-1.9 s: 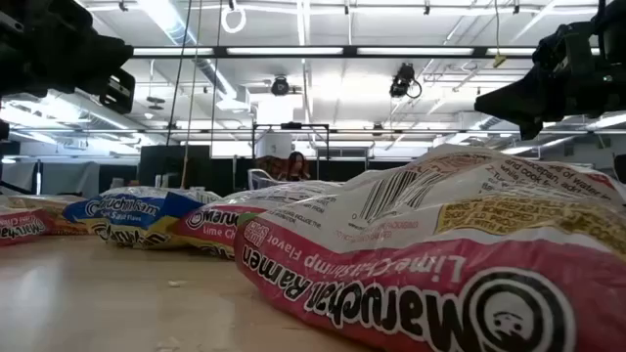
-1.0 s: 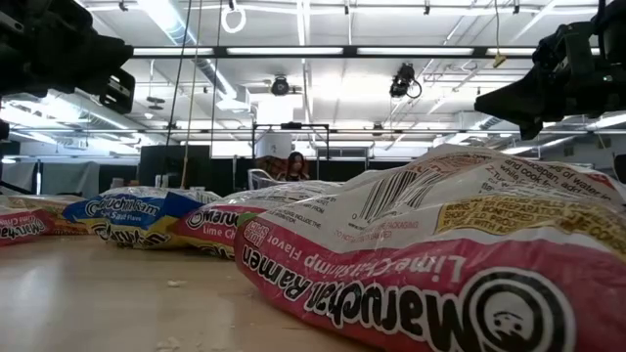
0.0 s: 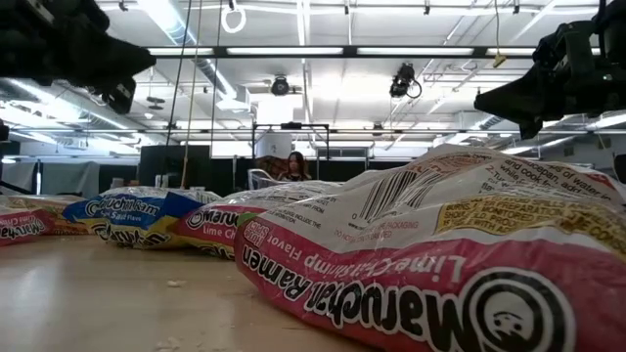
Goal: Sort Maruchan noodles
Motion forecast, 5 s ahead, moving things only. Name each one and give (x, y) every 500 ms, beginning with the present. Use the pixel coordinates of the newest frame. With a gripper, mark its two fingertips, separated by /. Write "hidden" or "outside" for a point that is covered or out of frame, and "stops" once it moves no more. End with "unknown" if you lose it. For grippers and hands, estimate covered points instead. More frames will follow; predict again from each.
robot's left gripper: (157, 61)/(154, 57) (218, 87)/(218, 83) (283, 68)/(284, 64) (273, 106)/(274, 102) (204, 72)/(204, 67) (189, 33)/(188, 28) (192, 21)/(191, 15) (209, 0)/outside outside outside outside
robot's right gripper: (473, 103)/(472, 107) (473, 101)/(472, 106) (471, 93)/(470, 97) (443, 42)/(442, 48) (335, 61)/(339, 74) (257, 145)/(282, 171) (265, 194)/(293, 215) (275, 203)/(297, 219) (279, 174)/(279, 174) (389, 46)/(389, 46) outside

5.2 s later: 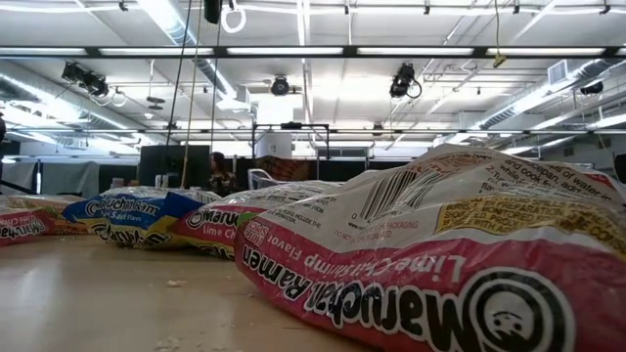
robot's right gripper: outside outside outside outside (598, 69)/(581, 75) (578, 190)/(551, 176) (617, 254)/(592, 235) (566, 228)/(565, 227) (533, 52)/(533, 55) outside outside

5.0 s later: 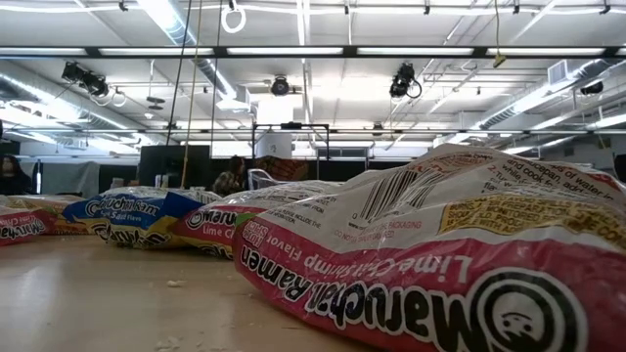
robot's right gripper: outside outside outside outside outside outside outside outside (611, 1)/(569, 32) (472, 190)/(441, 185) (566, 193)/(549, 191)

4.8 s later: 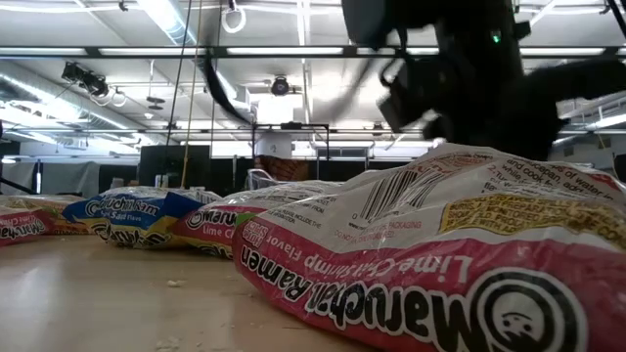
robot's left gripper: outside outside outside outside outside outside outside outside outside (181, 40)/(180, 36) (182, 39)/(181, 35)
robot's right gripper: (533, 217)/(513, 213) (523, 123)/(489, 135) (557, 191)/(489, 203) (550, 234)/(495, 250) (478, 220)/(475, 221) outside outside outside (489, 0)/(500, 30) outside outside/(287, 7)

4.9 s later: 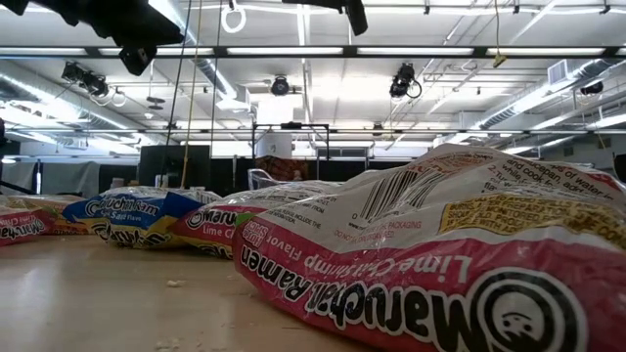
robot's left gripper: (182, 39)/(181, 35) (182, 39)/(181, 34) (182, 38)/(181, 34) (182, 38)/(181, 34) (182, 38)/(181, 34) (182, 38)/(181, 34) (182, 38)/(181, 34) (182, 38)/(181, 34) (199, 18)/(198, 13) outside (145, 97)/(134, 79)
robot's right gripper: outside (290, 12)/(301, 29) (293, 16)/(304, 32) (287, 12)/(298, 29) (261, 32)/(275, 54) (263, 36)/(277, 59) (262, 35)/(276, 58) (260, 34)/(274, 56) (260, 9)/(267, 33) outside outside

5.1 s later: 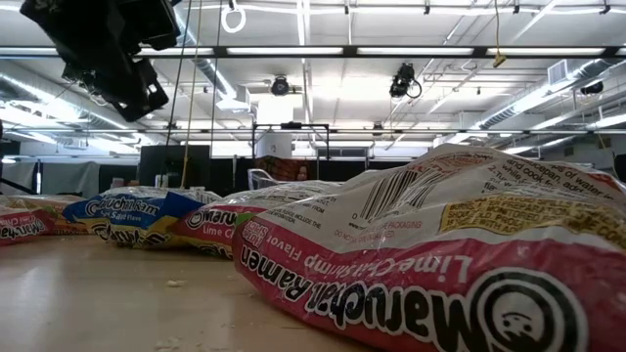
pink lime chili shrimp ramen packet: (453, 249) (453, 249) (453, 249) (453, 249) (453, 249) (453, 249) (458, 250) (472, 251) (486, 252) (498, 254) (501, 254)
pink lime chili shrimp ramen packet: (269, 221) (269, 221) (269, 221) (269, 221) (269, 221) (269, 221) (276, 221) (293, 222) (310, 223) (320, 224) (322, 225)
blue and yellow ramen packet: (141, 217) (141, 217) (141, 217) (141, 217) (141, 217) (143, 217) (153, 217) (173, 217) (194, 217) (346, 50) hidden
robot's left gripper: (142, 104)/(126, 82) (113, 123)/(82, 104) (124, 140)/(98, 124) (157, 147)/(141, 134) (118, 159)/(86, 139) (99, 175)/(66, 174) (158, 196)/(133, 191) (111, 124)/(82, 110) (136, 75)/(114, 53) outside outside
robot's right gripper: outside outside outside outside outside outside (269, 33)/(273, 42) (135, 147)/(157, 146) (190, 218)/(202, 209) outside outside

